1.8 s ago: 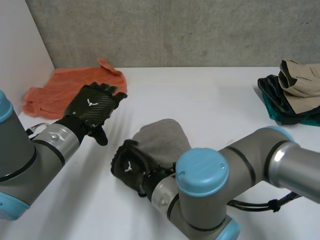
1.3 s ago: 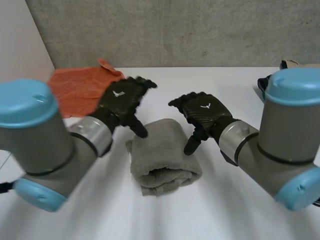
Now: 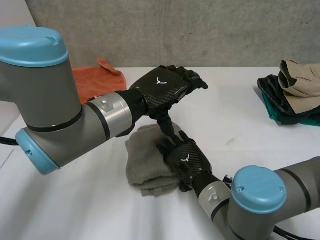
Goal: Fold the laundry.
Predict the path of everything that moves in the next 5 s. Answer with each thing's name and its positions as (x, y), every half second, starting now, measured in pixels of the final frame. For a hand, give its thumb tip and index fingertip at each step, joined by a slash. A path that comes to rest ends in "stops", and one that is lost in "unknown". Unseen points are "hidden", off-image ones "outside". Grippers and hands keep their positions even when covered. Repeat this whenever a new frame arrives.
gray towel: (159, 159) (173, 119) (257, 74) (305, 66) (303, 76) stops
orange towel: (77, 92) (77, 92) (77, 92) (77, 92) (77, 92) (77, 92) (77, 92) (77, 92) (77, 92) (107, 94) (154, 109)
left robot hand: (171, 135)/(207, 88) (162, 121)/(196, 71) (153, 103)/(183, 49) (159, 101)/(192, 40) (174, 102)/(214, 35) (105, 99)/(129, 49) (66, 112)/(77, 82) (71, 118)/(78, 96) (71, 115)/(75, 99) (111, 87)/(113, 72) (164, 65)/(168, 44)
right robot hand: (182, 190)/(158, 146) (189, 129)/(176, 104) outside outside outside (238, 134)/(218, 90) (237, 147)/(216, 104) (236, 156)/(215, 114) (235, 157)/(215, 116) (240, 152)/(222, 111) (249, 145)/(233, 102)

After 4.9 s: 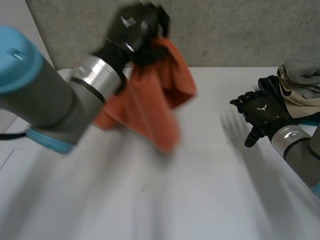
orange towel: (147, 97) (179, 155) (178, 135) (178, 115) (171, 112) (160, 119) (160, 118) (169, 100) (178, 89) (168, 75) (160, 118)
left robot hand: (164, 52)/(166, 35) (162, 118)/(177, 80) (136, 111)/(146, 86) (111, 105)/(114, 91) (108, 107)/(109, 98) (120, 116)/(122, 106) (118, 109)/(119, 101) (80, 59)/(80, 50) (79, 47)/(81, 38) (81, 88)/(84, 74) (87, 150)/(94, 121)
right robot hand: (247, 145)/(231, 102) (256, 147)/(238, 101) (255, 123)/(242, 91) (253, 100)/(245, 80) (249, 115)/(238, 90) (242, 156)/(223, 115) (226, 125)/(222, 112) (284, 47)/(280, 35) (278, 38)/(276, 26) (262, 70)/(259, 58) (253, 125)/(249, 115)

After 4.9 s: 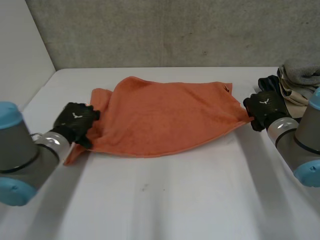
orange towel: (160, 118) (160, 120) (163, 117) (176, 134) (179, 139) (179, 134) (179, 135) (172, 139) (166, 143) (164, 145) (163, 148)
left robot hand: (90, 146)/(98, 118) (73, 159)/(79, 132) (61, 139)/(63, 127) (58, 144)/(64, 132) (88, 127)/(101, 106) (99, 126)/(116, 91) (97, 140)/(115, 101) (94, 140)/(111, 98) (91, 140)/(107, 94) (97, 137)/(114, 89) (101, 135)/(115, 84)
right robot hand: (253, 125)/(249, 115) (256, 126)/(252, 116) (268, 129)/(263, 120) (302, 134)/(292, 123) (277, 129)/(268, 109) (268, 132)/(258, 108) (265, 151)/(256, 136) (217, 157)/(199, 136) (170, 163)/(142, 136) (187, 170)/(164, 136) (151, 183)/(128, 166)

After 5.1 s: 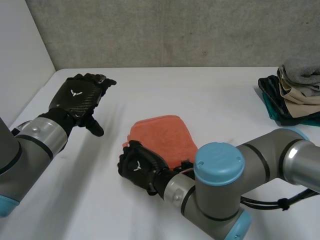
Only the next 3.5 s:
gray towel: (303, 77) (303, 77) (303, 77) (303, 77) (303, 78) (303, 81) (303, 84) (303, 85)
orange towel: (163, 149) (165, 151) (163, 152) (159, 152) (176, 140) (225, 111) (274, 83) (303, 65)
left robot hand: (102, 134)/(115, 83) (151, 155)/(159, 109) (154, 157)/(166, 111) (167, 133)/(199, 84) (168, 136)/(204, 86) (165, 130)/(201, 77) (162, 124)/(198, 69) (161, 121)/(196, 64)
right robot hand: (143, 186)/(121, 172) (187, 152)/(172, 109) (190, 172)/(169, 132) (186, 177)/(163, 138) (181, 173)/(162, 142) outside outside outside

